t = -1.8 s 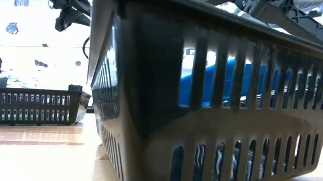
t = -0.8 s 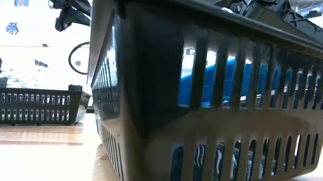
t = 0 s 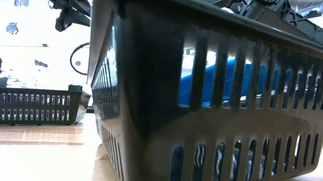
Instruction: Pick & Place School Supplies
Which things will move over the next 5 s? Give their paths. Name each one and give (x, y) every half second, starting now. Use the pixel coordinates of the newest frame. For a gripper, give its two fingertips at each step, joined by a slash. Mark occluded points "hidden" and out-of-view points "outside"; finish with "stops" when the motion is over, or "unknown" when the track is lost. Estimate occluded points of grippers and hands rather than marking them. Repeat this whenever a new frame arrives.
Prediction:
green eraser: hidden hidden (79, 39) (61, 54) (62, 69) (57, 103) (53, 115) stops
right gripper: (121, 109)/(124, 112) (115, 77)/(118, 81) (84, 45)/(88, 48) (57, 54)/(62, 57) (56, 61)/(63, 70) (58, 62)/(65, 77) (90, 62)/(98, 79) (106, 81)/(116, 94) (134, 69)/(144, 82) (178, 33)/(188, 45) (198, 20)/(207, 31)

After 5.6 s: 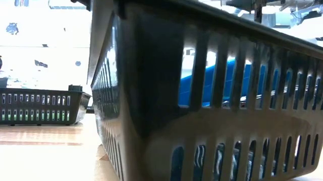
left gripper: outside outside (124, 59)/(140, 50) (128, 86)/(146, 78) (137, 89)/(155, 82) (142, 93)/(159, 87) (146, 98)/(164, 93) (146, 101)/(164, 96) (149, 103)/(167, 98) (149, 103)/(167, 98) (153, 107)/(169, 102)
right gripper: (222, 4)/(230, 15) (221, 2)/(228, 13) (220, 0)/(227, 11) (221, 2)/(228, 13) (222, 4)/(229, 14) (222, 5)/(229, 14) (222, 5)/(229, 14) (222, 7)/(223, 0) (221, 9)/(222, 3) stops

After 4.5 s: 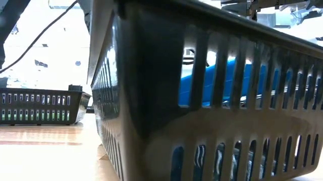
black slotted basket: (210, 94) (210, 94) (210, 94) (214, 93) (232, 90) stops
left gripper: (149, 103)/(167, 98) (153, 107)/(169, 102) (147, 108)/(162, 103) (140, 102)/(155, 97) (145, 91)/(160, 86) (149, 103)/(164, 98) (149, 104)/(164, 99) (151, 110)/(167, 106) (154, 111)/(167, 108) (154, 103)/(169, 98) (154, 108)/(169, 104)

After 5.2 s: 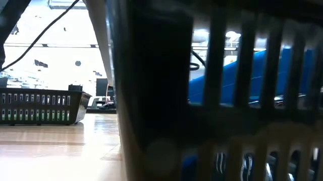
left gripper: (154, 111)/(169, 107) (156, 111)/(169, 108) (158, 111)/(169, 108) (153, 103)/(165, 99) (146, 93)/(160, 88) (142, 89)/(157, 84) (144, 101)/(159, 98) (141, 106)/(156, 103) (141, 111)/(154, 110) (145, 112)/(151, 111) (147, 94)/(152, 92)

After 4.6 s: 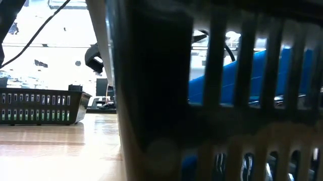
green eraser: (53, 115) (53, 115) (53, 115) (53, 115) (53, 115) (54, 115) (62, 116) (69, 116) stops
green eraser: hidden hidden hidden (85, 74) (68, 91) (46, 114) (48, 116) (50, 118) stops
black slotted basket: (40, 107) (40, 107) (40, 107) (40, 107) (40, 107) (41, 107) (50, 107) (59, 107) stops
left gripper: (145, 112)/(150, 111) (148, 89)/(152, 87) (136, 68)/(140, 66) (98, 73)/(101, 70) (64, 91)/(70, 88) (40, 112)/(49, 110) outside outside outside outside outside

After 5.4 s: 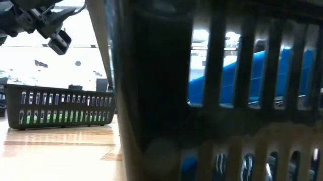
left gripper: (76, 9)/(65, 0) (75, 8)/(64, 0) outside outside outside outside outside (52, 6)/(41, 1) (50, 15)/(38, 7) (52, 19)/(38, 10) (52, 21)/(38, 12)

